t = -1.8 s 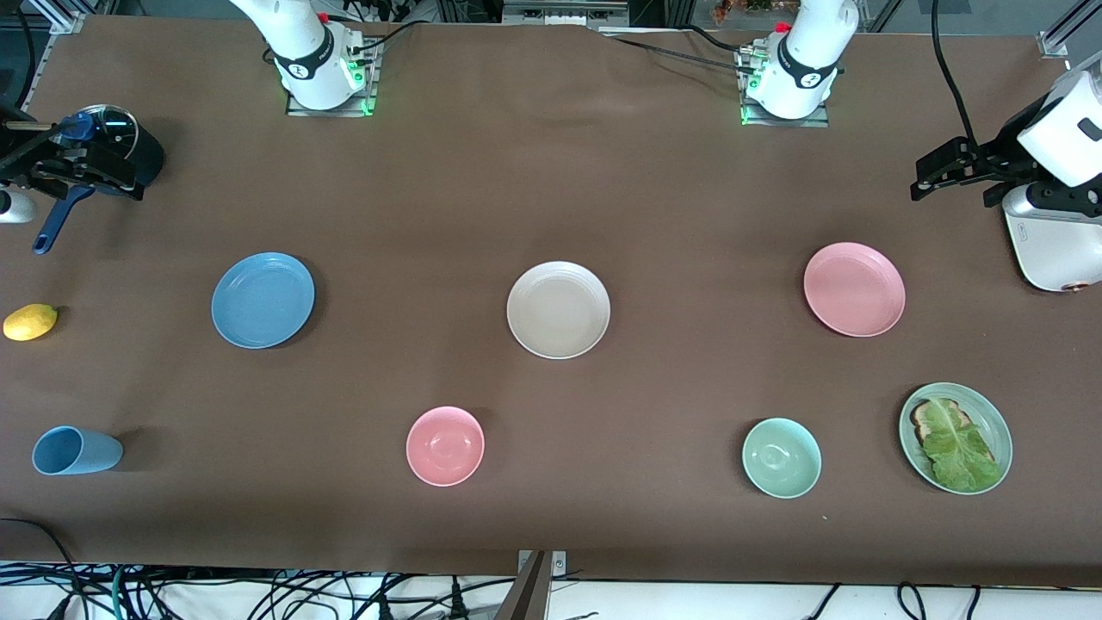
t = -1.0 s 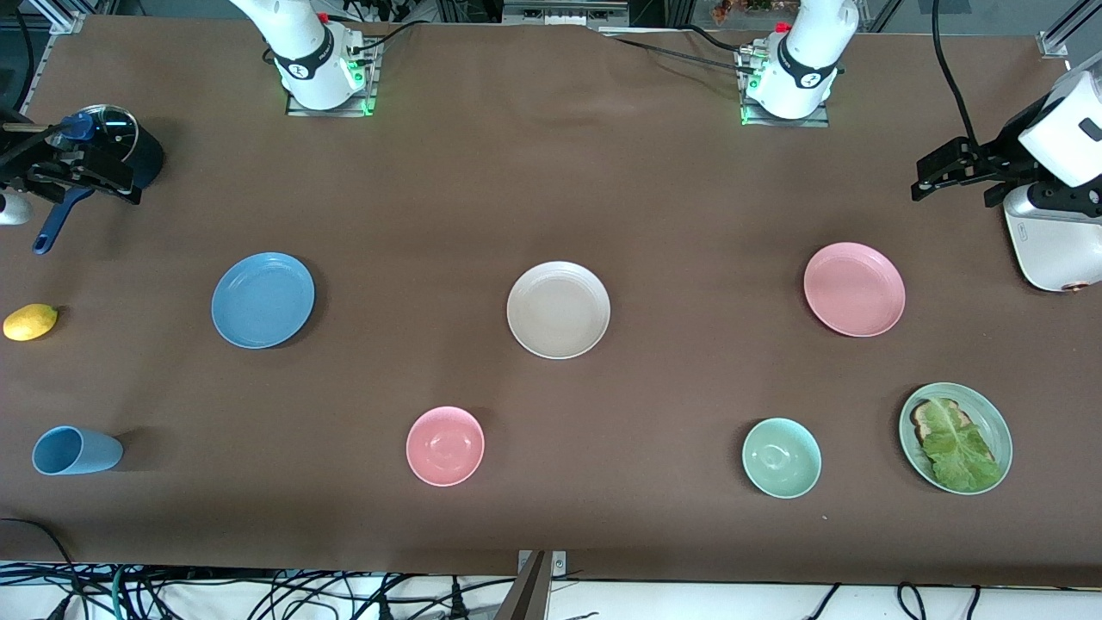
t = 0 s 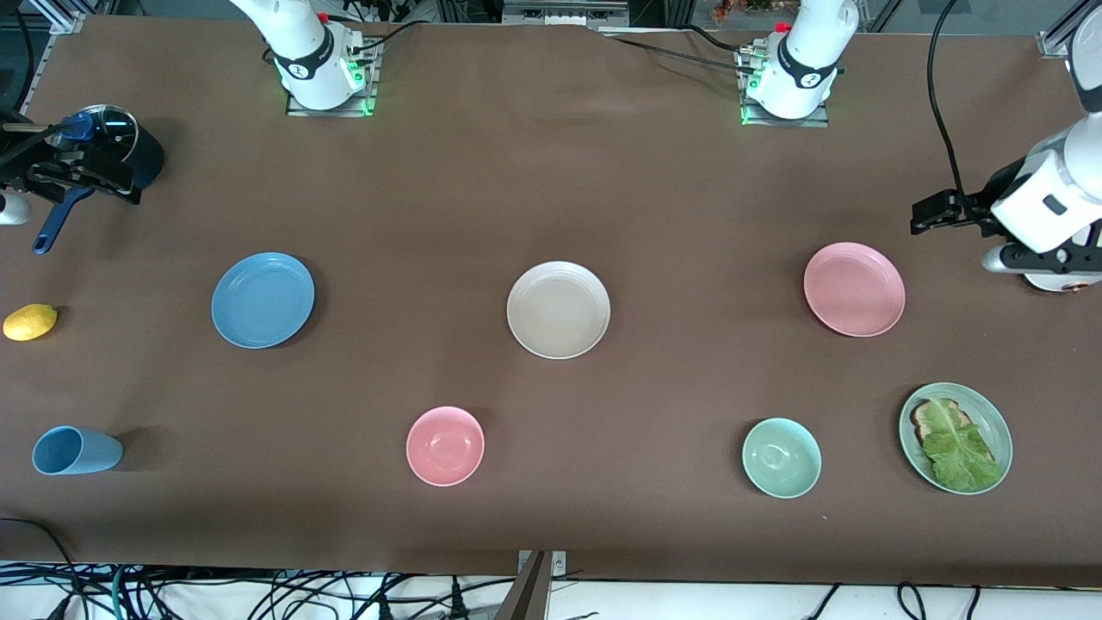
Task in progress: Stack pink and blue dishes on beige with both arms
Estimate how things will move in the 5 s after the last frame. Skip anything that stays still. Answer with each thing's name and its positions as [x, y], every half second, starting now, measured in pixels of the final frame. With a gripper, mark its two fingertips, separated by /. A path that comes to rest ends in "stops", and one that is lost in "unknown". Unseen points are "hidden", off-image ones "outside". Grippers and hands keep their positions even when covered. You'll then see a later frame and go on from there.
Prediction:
pink plate: [854, 289] [854, 289] [854, 289] [854, 289] [854, 289] [854, 289] [854, 289] [851, 293] [845, 304] [840, 312] [804, 321]
robot's left gripper: [915, 227]/[980, 229] [917, 251]/[980, 251] [934, 281]/[990, 283] [915, 295]/[965, 298] [905, 313]/[949, 317] [886, 313]/[927, 318] [887, 303]/[925, 310] [880, 310]/[908, 315] [894, 316]/[895, 317] [892, 316]/[893, 316] [866, 323]/[867, 323]

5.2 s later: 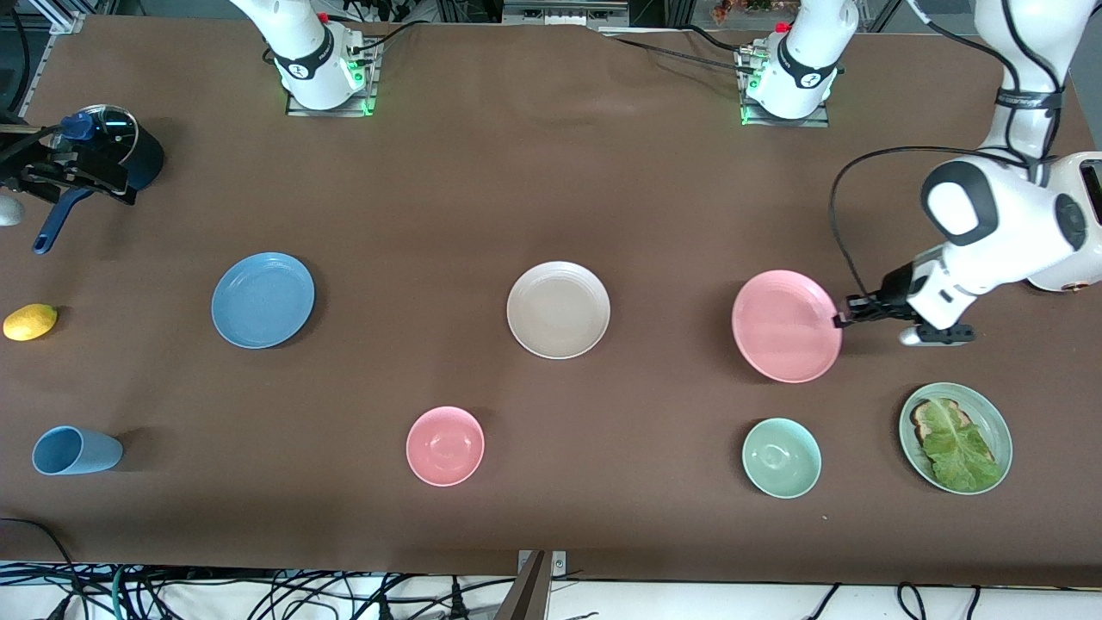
pink plate: [787, 325] [708, 331] [644, 326] [598, 320] [574, 316] [558, 314] stops
robot's left gripper: [835, 323]/[836, 323] [760, 319]/[762, 319] [685, 307]/[687, 306] [640, 298]/[642, 298] [619, 291]/[620, 290] [599, 287]/[601, 286] [602, 303]/[622, 292] [619, 311]/[661, 295] [684, 315]/[734, 304] [745, 321]/[798, 318] [828, 320]/[884, 322]
robot's right gripper: [59, 197]/[129, 198] [47, 197]/[114, 202] [87, 230]/[147, 236] [110, 253]/[165, 260] [148, 271]/[197, 277] [174, 284]/[216, 291] [192, 291]/[226, 299] [207, 295]/[225, 300] [214, 299]/[217, 300] stops

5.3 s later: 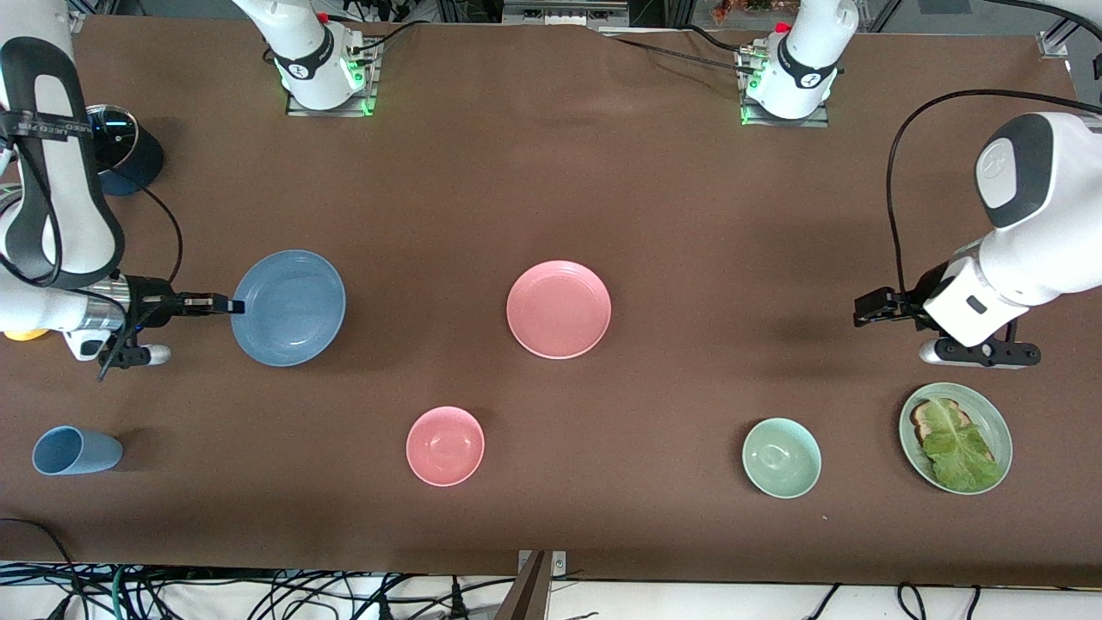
blue plate: [288, 308] [399, 298] [482, 309] [542, 312] [558, 306] stops
robot's left gripper: [858, 319]/[915, 323] [917, 290]/[984, 294] [934, 267]/[1003, 271] [947, 234]/[1017, 236] [946, 227]/[1016, 230] [943, 229]/[1013, 232] stops
robot's right gripper: [239, 308]/[241, 307] [344, 303]/[346, 303] [445, 307]/[447, 307] [492, 312]/[494, 312] [506, 306]/[509, 306] [506, 305]/[510, 304] [486, 310]/[516, 308] [398, 298]/[447, 293] [271, 279]/[332, 279] [164, 246]/[231, 255] [118, 219]/[183, 226]

